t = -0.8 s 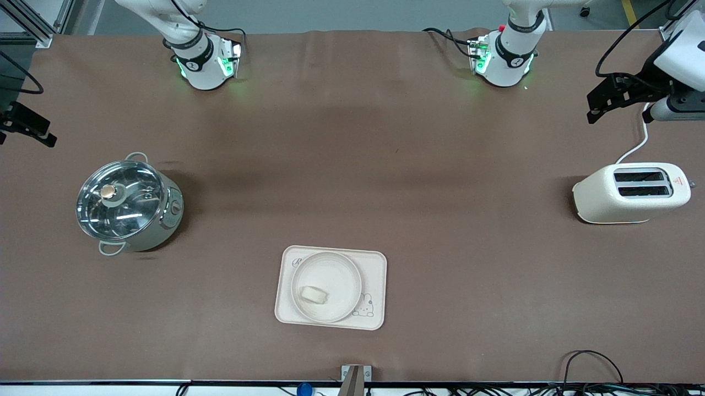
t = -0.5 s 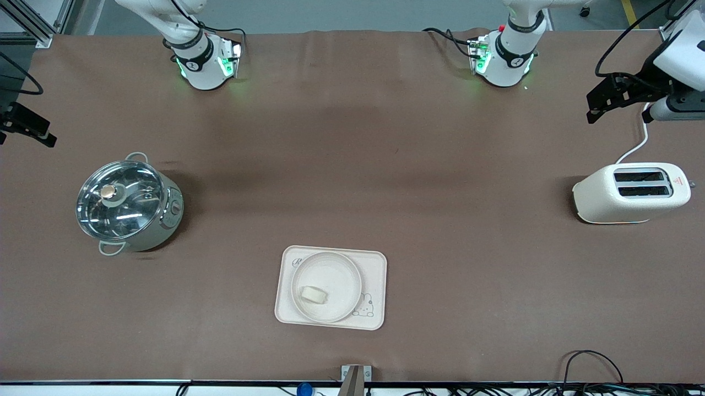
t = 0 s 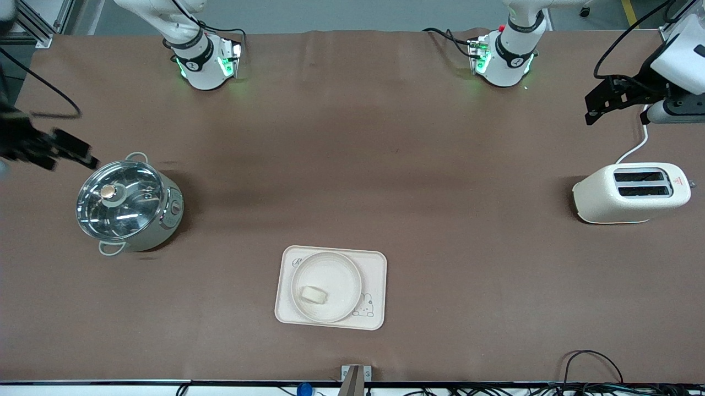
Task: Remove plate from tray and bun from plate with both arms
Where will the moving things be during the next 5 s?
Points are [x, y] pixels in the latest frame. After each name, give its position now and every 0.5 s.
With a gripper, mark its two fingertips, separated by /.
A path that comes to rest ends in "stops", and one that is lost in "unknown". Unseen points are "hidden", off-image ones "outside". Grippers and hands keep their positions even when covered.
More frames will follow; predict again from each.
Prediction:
round cream plate: [326, 286] [326, 286] [326, 286] [326, 286] [326, 286] [327, 285] [334, 283] [344, 257] [344, 224] [338, 207] [336, 201]
small pale bun: [314, 295] [314, 295] [314, 295] [314, 295] [314, 295] [315, 295] [322, 294] [332, 268] [334, 234] [329, 217] [327, 211]
robot's left gripper: [589, 121]/[639, 121] [587, 123]/[637, 123] [588, 123]/[638, 123] [589, 124]/[639, 123] [587, 130]/[636, 129] [586, 133]/[635, 132] [585, 137]/[634, 137] [575, 157]/[623, 158] [554, 181]/[598, 182] [497, 200]/[535, 198] [430, 218]/[461, 205]
robot's right gripper: [57, 167]/[96, 166] [185, 235]/[213, 240] [245, 257]/[270, 265] [278, 263]/[295, 270] [285, 268]/[297, 273] [299, 272]/[301, 273] [301, 274]/[303, 275] [310, 254]/[312, 254] [317, 203]/[318, 203] [309, 195]/[310, 195] [304, 195]/[321, 197]

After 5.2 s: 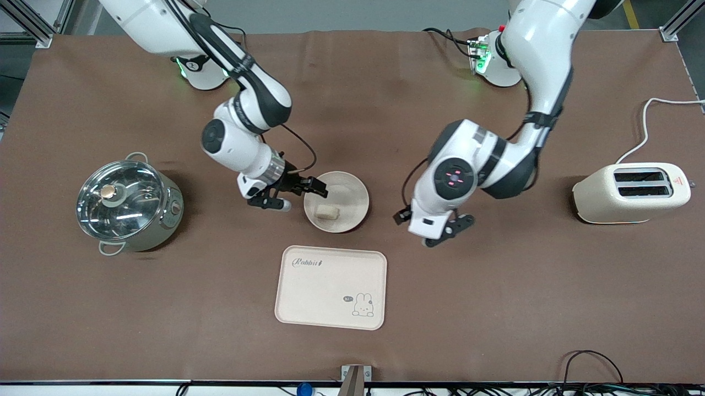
small pale bun: [327, 211] [327, 211] [327, 211] [327, 211] [328, 211] [348, 215] [416, 225] [488, 223] [507, 224] stops
robot's left gripper: [403, 218]/[430, 202] [349, 220]/[369, 200] [329, 219]/[342, 198] [324, 220]/[335, 200] [324, 216]/[329, 207] [339, 221]/[343, 213] [434, 240]/[440, 231] [508, 234]/[516, 226] [500, 235]/[512, 221] [515, 242]/[537, 220] [559, 221]/[595, 205]
robot's right gripper: [301, 193]/[324, 195] [207, 189]/[238, 194] [112, 153]/[151, 160] [27, 109]/[70, 116] [25, 97]/[67, 105] [29, 98]/[72, 105] [30, 97]/[73, 104] [31, 97]/[73, 104] [42, 98]/[86, 103] stops

